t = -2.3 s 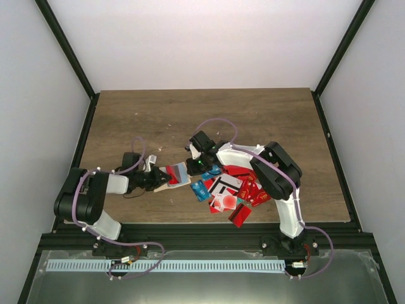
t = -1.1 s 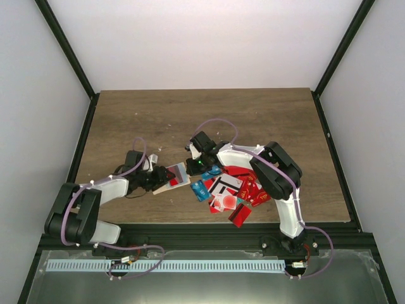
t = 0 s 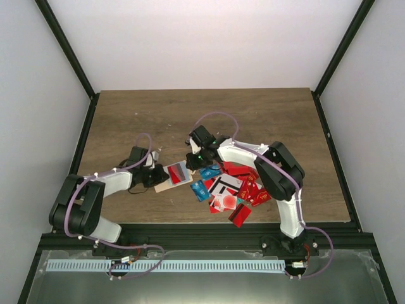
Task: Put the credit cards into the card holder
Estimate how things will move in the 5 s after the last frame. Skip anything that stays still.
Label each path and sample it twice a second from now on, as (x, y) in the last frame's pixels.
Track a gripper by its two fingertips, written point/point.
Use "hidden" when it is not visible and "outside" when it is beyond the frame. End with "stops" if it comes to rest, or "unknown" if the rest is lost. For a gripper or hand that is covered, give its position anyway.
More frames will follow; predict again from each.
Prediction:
red card with black stripe: (177, 174) (177, 174) (179, 173) (180, 173) (180, 173) (180, 173) (178, 173) (177, 173) hidden (167, 177) hidden
robot's left gripper: (168, 176)/(169, 176) (171, 175)/(171, 175) (172, 174)/(172, 174) (173, 174)/(173, 174) (173, 174)/(173, 174) (173, 174)/(173, 174) (173, 174)/(173, 174) (166, 172)/(169, 171) (154, 171)/(160, 169) (152, 168)/(158, 166) (168, 174)/(174, 173)
robot's right gripper: (187, 166)/(191, 165) (182, 163)/(186, 162) (180, 164)/(185, 164) (180, 165)/(187, 164) (182, 167)/(188, 166) (180, 167)/(186, 166) (177, 169)/(182, 168) (172, 172)/(178, 171) (160, 171)/(170, 169) (154, 178)/(164, 177) (190, 181)/(202, 179)

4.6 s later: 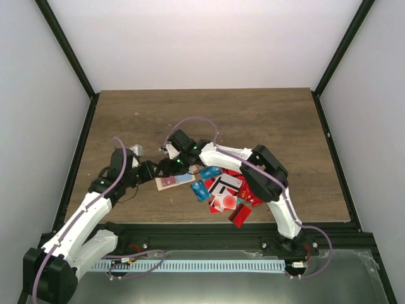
red card with black stripe: (240, 215) (240, 215) (240, 215) (240, 215) (240, 215) (239, 214) (242, 195) (221, 170) (199, 160) (197, 166) (195, 172)
robot's left gripper: (153, 169)/(159, 167) (177, 177)/(182, 176) (204, 191)/(209, 192) (226, 204)/(229, 205) (229, 213)/(231, 213) (233, 214)/(234, 214) (229, 200)/(230, 201) (183, 167)/(186, 167) (181, 165)/(183, 167) (183, 169)/(184, 172) (191, 174)/(191, 176)
robot's right gripper: (157, 176)/(167, 175) (204, 186)/(217, 185) (229, 207)/(244, 212) (234, 220)/(247, 228) (233, 220)/(241, 227) (236, 222)/(239, 225) (241, 214)/(241, 214) (221, 172)/(221, 172) (201, 171)/(201, 171) (201, 181)/(201, 181) (201, 183)/(201, 183)

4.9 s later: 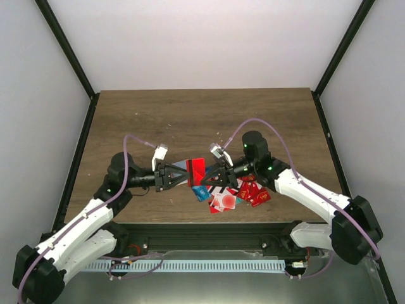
red card with black stripe: (196, 172) (188, 167) (177, 167) (173, 178) (176, 177) (178, 176) (179, 173) (180, 172) (181, 172) (181, 172) (175, 173)
robot's left gripper: (190, 174)/(190, 176) (193, 173)/(193, 173) (174, 170)/(174, 170) (171, 180)/(171, 180) (174, 178)/(174, 178) (176, 177)/(176, 177) (176, 173)/(176, 173) (177, 173)/(177, 173) (178, 173)/(178, 173) (178, 172)/(180, 170) (170, 170)/(178, 166)
robot's right gripper: (201, 182)/(201, 182) (201, 183)/(199, 176) (195, 165)/(204, 162) (189, 156)/(194, 156) (188, 159)/(192, 159) (191, 164)/(192, 164) (192, 167)/(192, 167) (190, 170)/(191, 170) stops

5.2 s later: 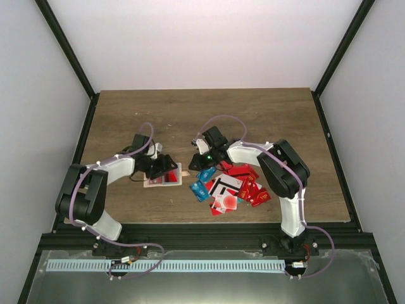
beige card holder with clear sleeves: (163, 175) (161, 175) (161, 175) (161, 175) (163, 174) (164, 173) (166, 173) (170, 174) stops
robot's left gripper: (166, 172)/(177, 166) (160, 170)/(179, 165) (162, 170)/(165, 169) (162, 174)/(163, 174) (166, 173)/(166, 173) (167, 173)/(167, 173) (169, 173)/(169, 173) (174, 176)/(174, 176) (174, 178)/(174, 178) (166, 182)/(166, 182) (162, 180)/(162, 180)
robot's right gripper: (189, 168)/(191, 168) (186, 162)/(189, 162) (178, 167)/(181, 167) (177, 175)/(181, 175) (176, 176)/(180, 177) (175, 175)/(179, 176) (176, 175)/(180, 176) (174, 170)/(178, 171) (168, 171)/(172, 172) (162, 177)/(166, 177) (163, 177)/(167, 177)

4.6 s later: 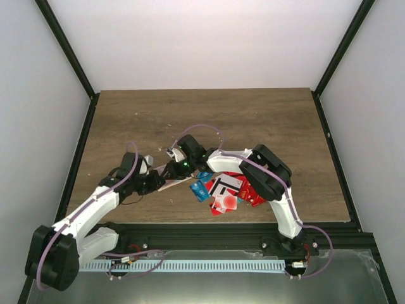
robot's left gripper: (164, 182)/(165, 181) (162, 178)/(162, 178) (181, 178)/(182, 177) (213, 188)/(215, 189) (226, 188)/(229, 189) (220, 193)/(223, 194) (216, 193)/(219, 194) (215, 195)/(218, 196) (214, 193)/(216, 194) stops
robot's right gripper: (161, 178)/(165, 178) (164, 173)/(169, 172) (200, 180)/(206, 179) (220, 200)/(236, 199) (244, 191)/(265, 201) (247, 187)/(266, 201) (252, 193)/(265, 206) (255, 196)/(264, 205) (253, 199)/(256, 201) (251, 199)/(252, 200) (230, 189)/(238, 192)

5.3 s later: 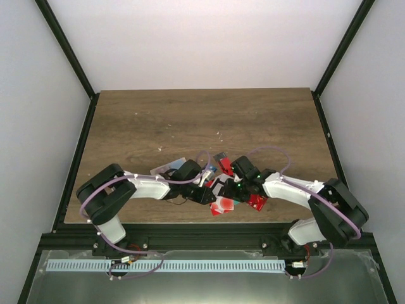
white card with red circles: (223, 203) (222, 205) (221, 207) (218, 207) (208, 213) (199, 218) (197, 219) (195, 220) (195, 219) (197, 216) (198, 213)
white card with black stripe: (220, 188) (218, 189) (218, 189) (217, 190) (210, 195) (204, 199) (204, 199) (204, 200) (204, 199) (206, 197) (207, 195)
robot's left gripper: (212, 199)/(216, 200) (203, 211)/(206, 212) (202, 202)/(205, 203) (205, 203)/(209, 204) (198, 210)/(202, 211) (190, 214)/(194, 215) (190, 211)/(194, 213) (190, 212)/(193, 213) (189, 216)/(192, 217) (190, 217)/(193, 218) (190, 206)/(195, 208)
robot's right gripper: (221, 195)/(228, 197) (204, 208)/(211, 209) (215, 204)/(225, 205) (223, 205)/(234, 206) (208, 212)/(218, 210) (198, 221)/(209, 219) (207, 228)/(219, 230) (203, 223)/(213, 228) (198, 222)/(205, 227) (199, 224)/(201, 225) (200, 219)/(201, 219)

